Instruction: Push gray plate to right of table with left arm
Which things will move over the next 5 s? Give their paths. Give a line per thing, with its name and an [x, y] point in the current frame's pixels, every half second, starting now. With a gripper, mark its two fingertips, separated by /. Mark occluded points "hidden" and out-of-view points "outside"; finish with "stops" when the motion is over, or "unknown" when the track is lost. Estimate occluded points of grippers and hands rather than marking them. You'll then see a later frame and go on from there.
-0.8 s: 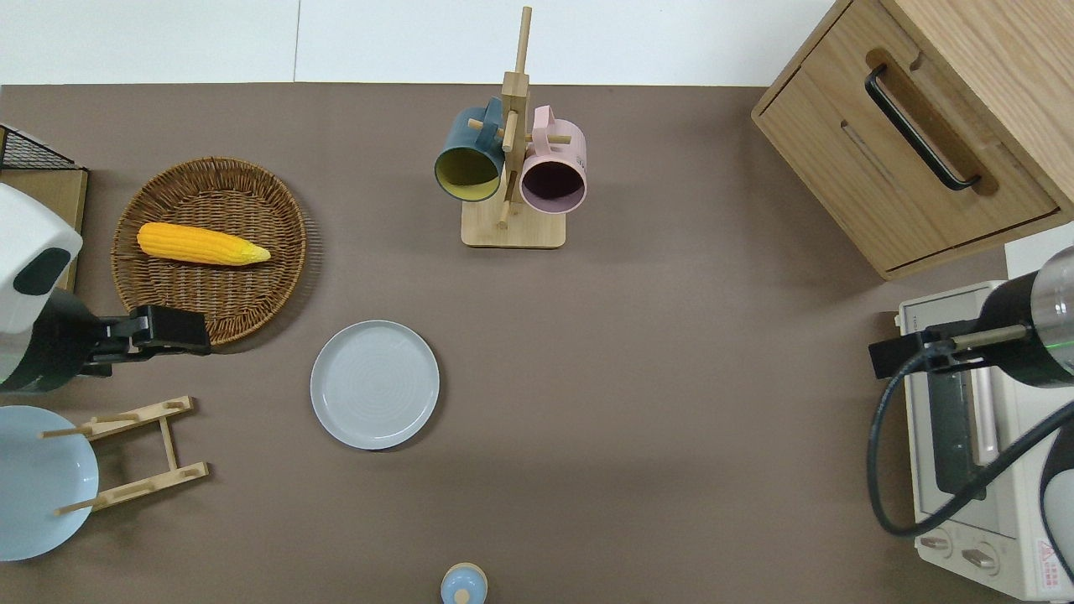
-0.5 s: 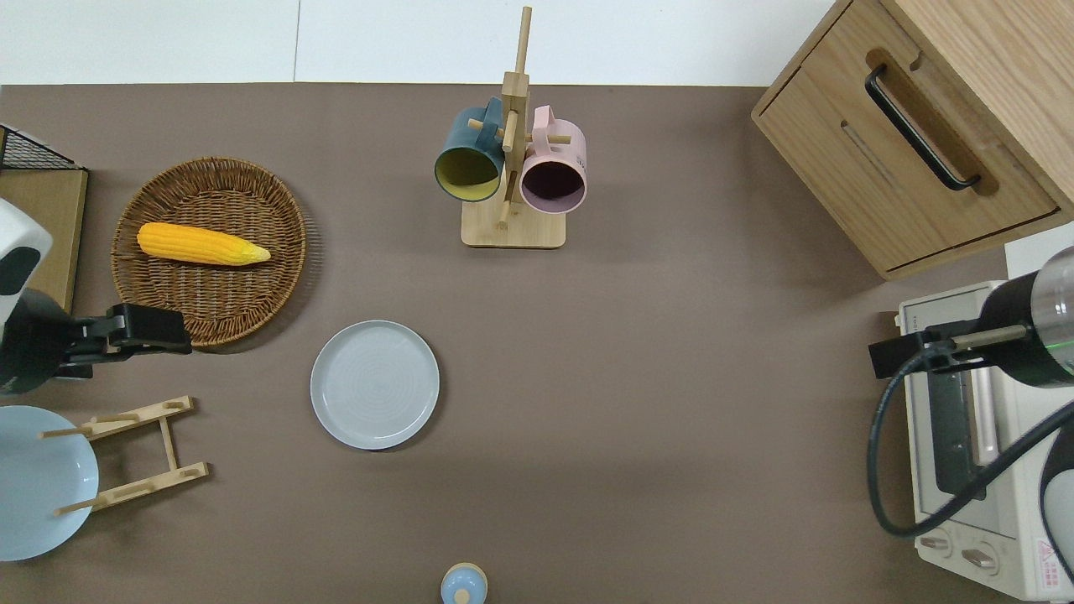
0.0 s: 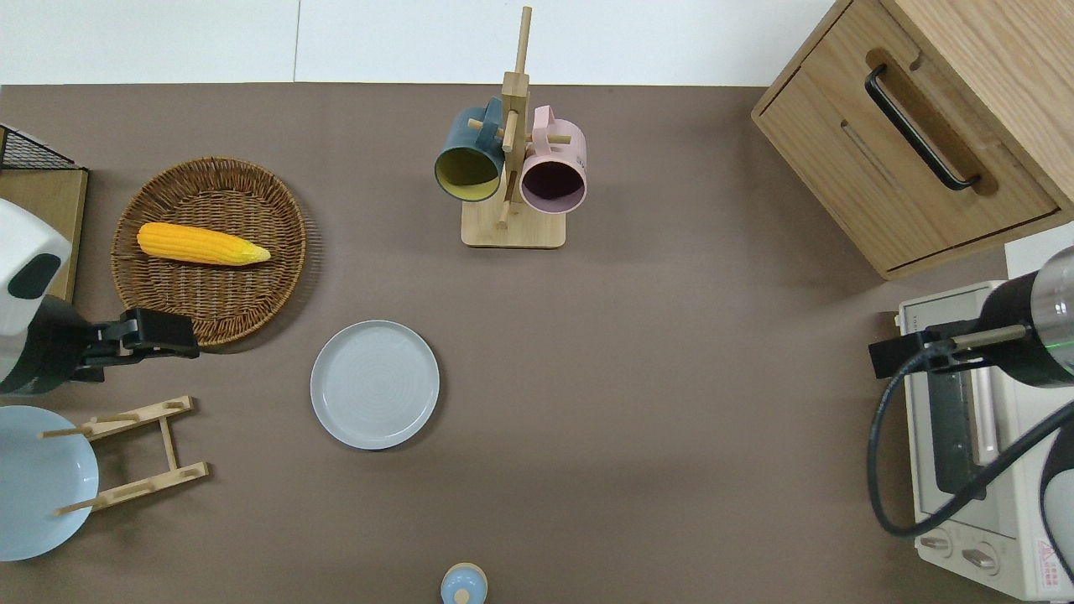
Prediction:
gray plate: [374, 384] [374, 384] [374, 384] [374, 384] [374, 384] [374, 384] [374, 384] [378, 384] [391, 384] [424, 388] [478, 389]
robot's left gripper: [195, 349]/[106, 372] [224, 347]/[145, 369] [240, 340]/[166, 362] [247, 347]/[173, 368] [279, 361]/[213, 381] [312, 378]/[255, 397] [339, 392]/[290, 406] [340, 399]/[320, 404] [331, 398]/[329, 399] [369, 401]/[367, 402] [429, 404]/[427, 404]

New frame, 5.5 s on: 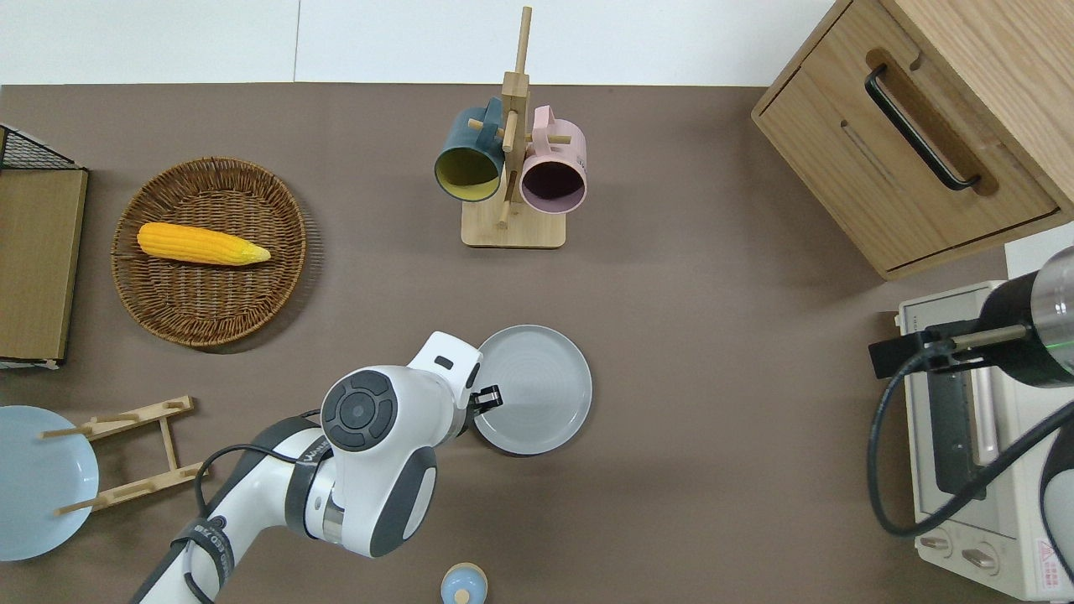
gray plate: [529, 389] [567, 393] [606, 398] [630, 401] stops
robot's left gripper: [474, 409]/[473, 410] [511, 414]/[510, 415] [552, 420]/[551, 420] [577, 423]/[575, 424] [602, 413]/[569, 427] [597, 403]/[539, 421] [492, 378]/[425, 394] [374, 343]/[299, 356] [287, 336]/[203, 351] [203, 349]/[107, 370] [187, 351]/[90, 375]

